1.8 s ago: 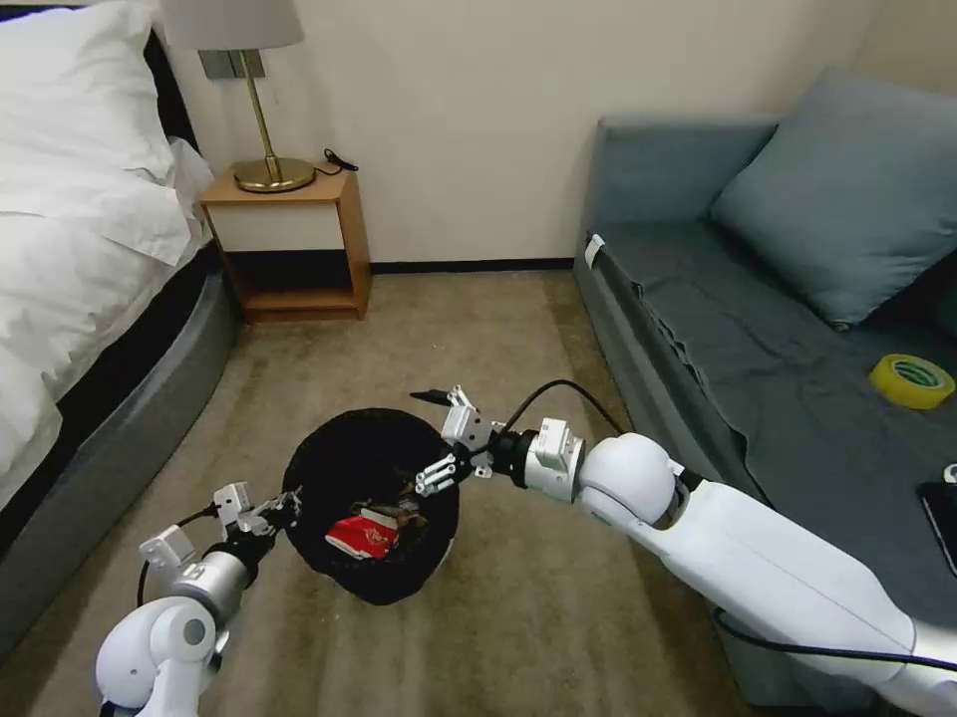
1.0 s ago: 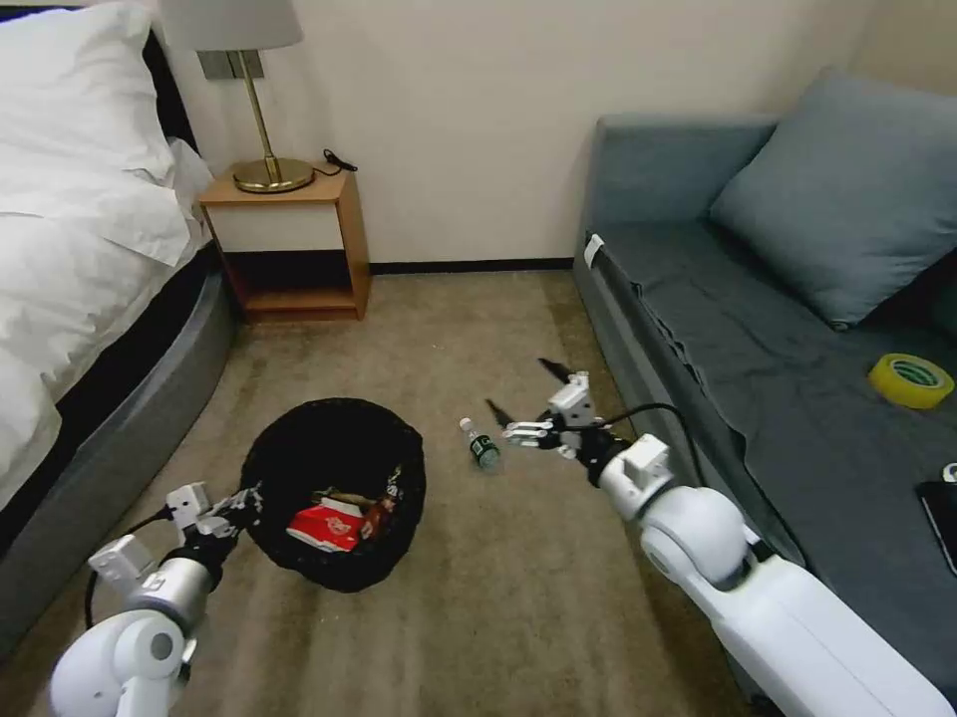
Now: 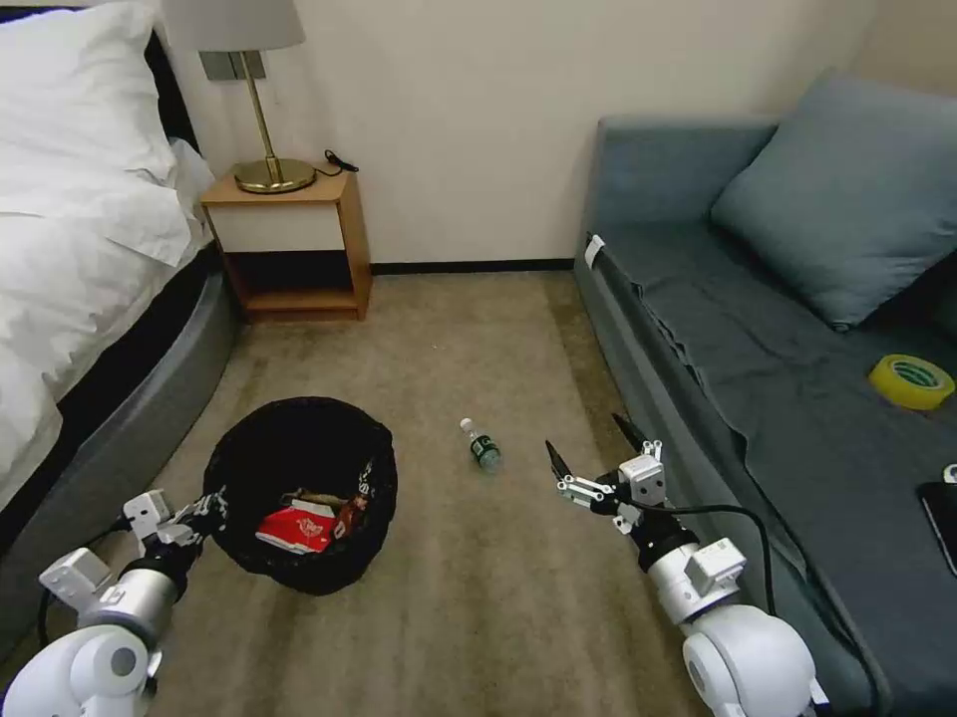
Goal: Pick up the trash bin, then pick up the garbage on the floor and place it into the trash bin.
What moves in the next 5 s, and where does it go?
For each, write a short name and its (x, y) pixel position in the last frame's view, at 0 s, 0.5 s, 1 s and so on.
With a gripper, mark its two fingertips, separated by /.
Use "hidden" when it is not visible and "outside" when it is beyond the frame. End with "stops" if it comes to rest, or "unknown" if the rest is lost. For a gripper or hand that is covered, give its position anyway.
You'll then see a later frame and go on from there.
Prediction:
trash bin with black liner: (301, 494) (298, 491) (290, 487) (284, 485) (282, 484) (279, 483) (271, 482) (257, 483) (243, 490) (237, 497) (232, 504)
clear plastic bottle with green label: (481, 447) (481, 447) (481, 456) (483, 469) (484, 490) (485, 511) (486, 520) stops
red and white package: (296, 527) (293, 524) (287, 520) (283, 517) (280, 516) (278, 516) (271, 515) (257, 517) (244, 524) (238, 532) (234, 538)
dark brown snack wrapper: (354, 502) (351, 499) (345, 494) (339, 491) (336, 490) (332, 489) (325, 488) (314, 491) (302, 497) (295, 503) (290, 509)
robot's left gripper: (227, 481)/(230, 480) (225, 477)/(227, 476) (218, 475)/(220, 474) (211, 473)/(213, 472) (210, 471)/(213, 470) (211, 472)/(213, 471) (190, 473)/(192, 472) (184, 472)/(187, 470) (164, 482)/(167, 480) (159, 489)/(162, 488) (157, 496)/(159, 495)
robot's right gripper: (618, 421)/(551, 448) (618, 428)/(552, 456) (616, 437)/(550, 465) (613, 436)/(548, 464) (605, 431)/(543, 459) (580, 432)/(522, 459) (533, 412)/(485, 442) (467, 407)/(424, 432) (481, 466)/(443, 489) (498, 488)/(462, 510) (507, 505)/(473, 528)

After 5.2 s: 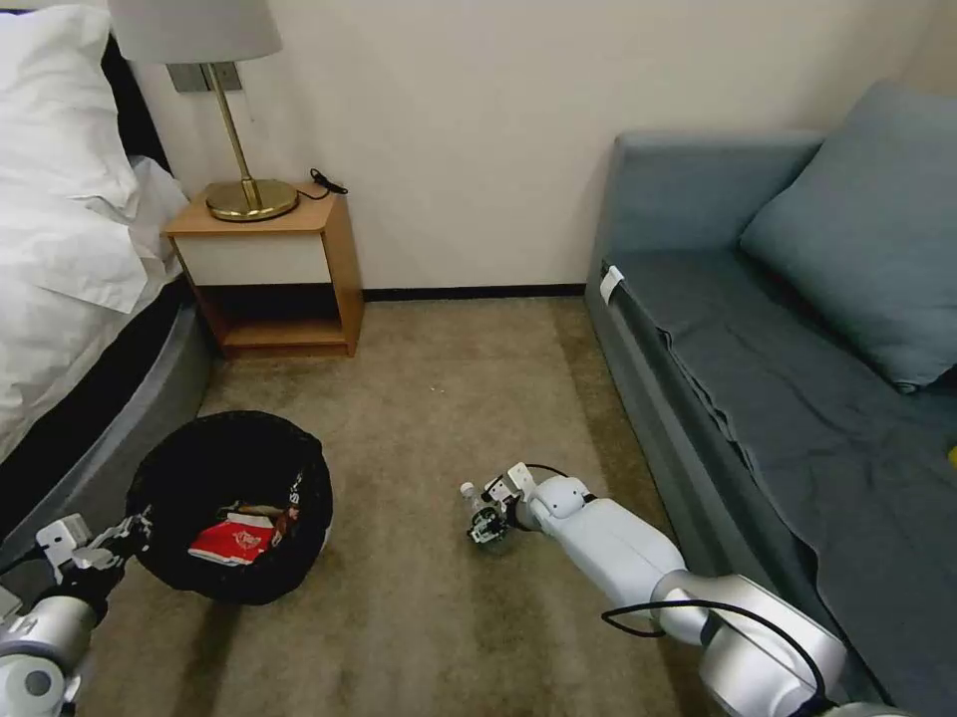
trash bin with black liner: (230, 506) (227, 508) (246, 504) (288, 505) (330, 511) (359, 508) (369, 509) (368, 510) (362, 511) (352, 517) (345, 524)
clear plastic bottle with green label: (486, 520) (483, 520) (487, 474) (477, 385) (431, 350) (380, 409) (361, 454) (372, 489) (372, 514) (348, 511) (339, 516)
red and white package: (232, 541) (229, 542) (248, 537) (287, 537) (325, 541) (353, 537) (363, 537) (360, 539) (355, 541) (347, 546) (340, 554)
dark brown snack wrapper: (287, 511) (284, 512) (301, 508) (339, 508) (378, 511) (405, 514) (411, 518) (410, 515) (408, 510) (400, 509) (395, 515)
robot's left gripper: (154, 501)/(156, 499) (150, 502)/(152, 500) (171, 495)/(173, 494) (214, 490)/(216, 488) (264, 494)/(266, 493) (294, 487)/(296, 486) (306, 485)/(308, 484) (303, 486)/(305, 486) (295, 489)/(297, 488) (284, 495)/(287, 494) (279, 504)/(281, 503)
robot's right gripper: (505, 510)/(472, 534) (495, 521)/(477, 534) (493, 485)/(486, 490) (485, 375)/(477, 378) (431, 341)/(421, 346) (379, 413)/(369, 422) (355, 463)/(345, 474) (377, 450)/(347, 485) (429, 390)/(381, 436) (577, 346)/(518, 374) (658, 379)/(588, 404)

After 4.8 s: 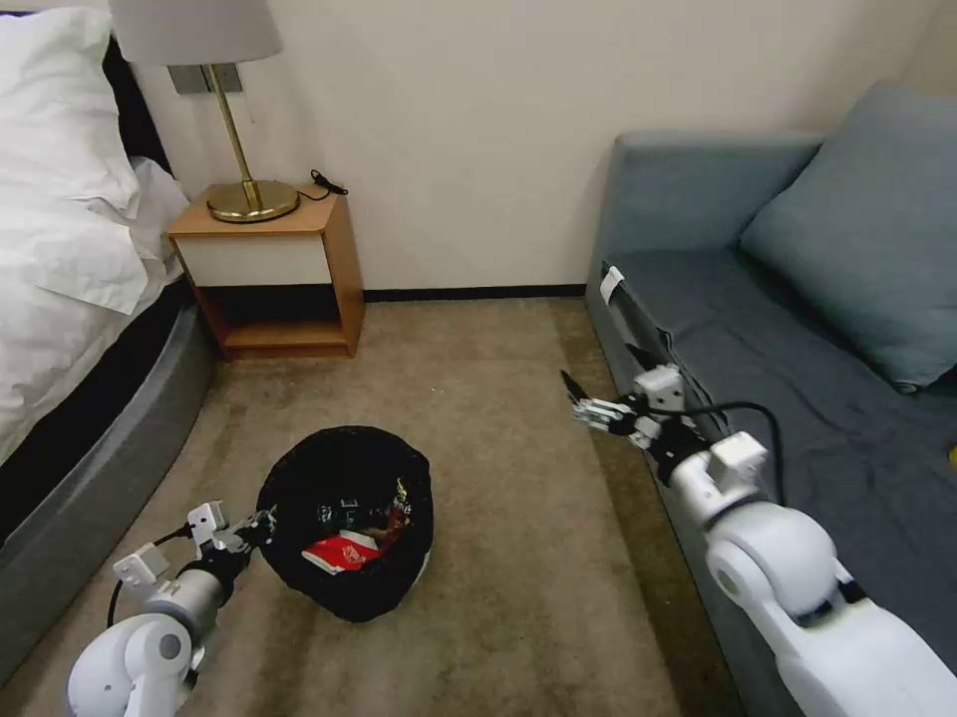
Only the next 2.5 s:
robot's left gripper: (279, 503)/(281, 502) (286, 508)/(288, 507) (278, 511)/(300, 498) (227, 475)/(282, 459) (217, 473)/(282, 469) (241, 488)/(309, 488)
robot's right gripper: (637, 353)/(571, 379) (673, 405)/(600, 426) (681, 424)/(607, 445) (693, 436)/(616, 454) (708, 445)/(629, 462) (730, 453)/(648, 464)

